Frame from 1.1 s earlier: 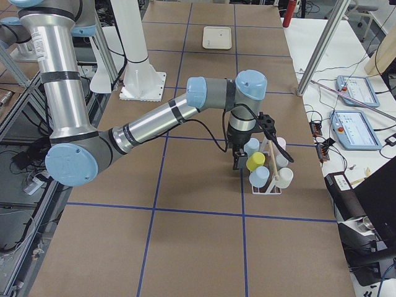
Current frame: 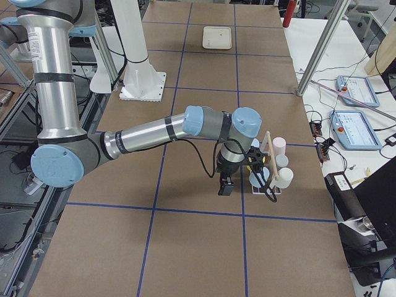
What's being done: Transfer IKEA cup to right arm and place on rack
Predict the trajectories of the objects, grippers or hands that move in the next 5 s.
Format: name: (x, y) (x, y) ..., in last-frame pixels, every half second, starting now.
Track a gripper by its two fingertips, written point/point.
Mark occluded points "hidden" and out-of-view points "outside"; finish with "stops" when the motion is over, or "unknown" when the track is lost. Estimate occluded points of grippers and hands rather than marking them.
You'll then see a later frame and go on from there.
robot's right gripper: (218, 173)/(221, 194) (229, 180)/(233, 201) (230, 184)/(232, 205) (222, 188)/(222, 210) stops

